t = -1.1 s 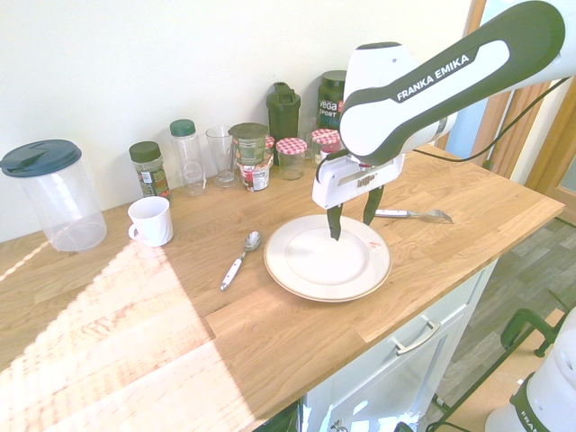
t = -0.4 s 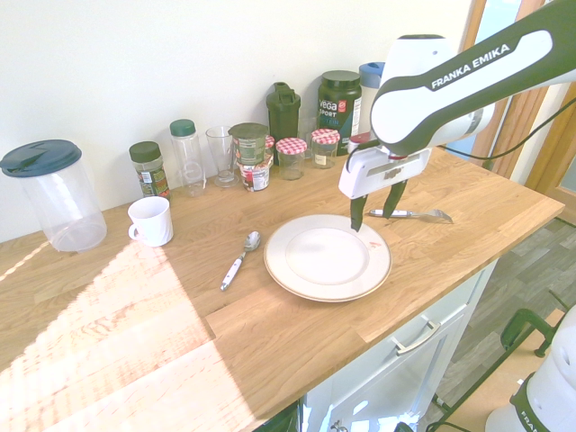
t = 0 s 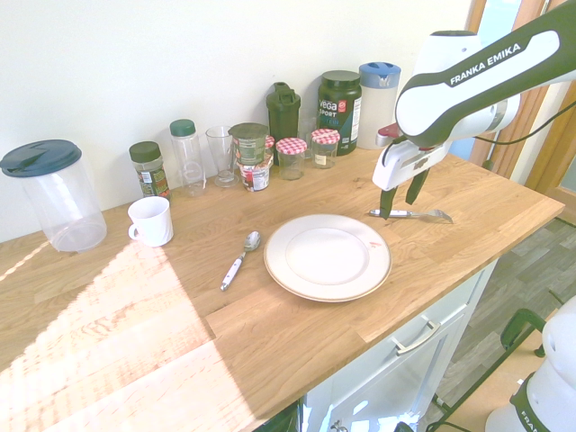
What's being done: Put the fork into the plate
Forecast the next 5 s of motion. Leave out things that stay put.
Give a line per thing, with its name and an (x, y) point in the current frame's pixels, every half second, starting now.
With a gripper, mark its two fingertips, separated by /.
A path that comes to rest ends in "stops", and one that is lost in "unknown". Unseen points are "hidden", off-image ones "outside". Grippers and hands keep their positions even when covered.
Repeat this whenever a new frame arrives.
white-handled metal fork: (411, 215) (411, 215) (411, 215) (411, 215) (411, 216) (411, 217) (413, 208) (393, 207) (360, 214) (335, 225) (328, 232)
gripper: (409, 198)/(387, 213) (414, 191)/(399, 205) (408, 198)/(394, 213) (403, 205)/(392, 218) (401, 207)/(394, 216) (398, 210)/(396, 212) (402, 201)/(401, 202) (385, 193)/(384, 195) (344, 203)/(343, 205) (314, 217)/(312, 220) (313, 222)/(312, 225)

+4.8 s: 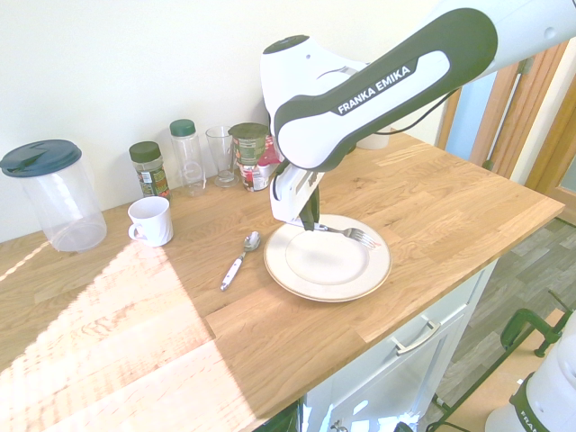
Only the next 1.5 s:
white-handled metal fork: (329, 229) (325, 235) (320, 240) (316, 245)
gripper: (313, 220)/(312, 223) (312, 225)/(311, 227) (303, 235)/(302, 237) (302, 234)/(300, 237)

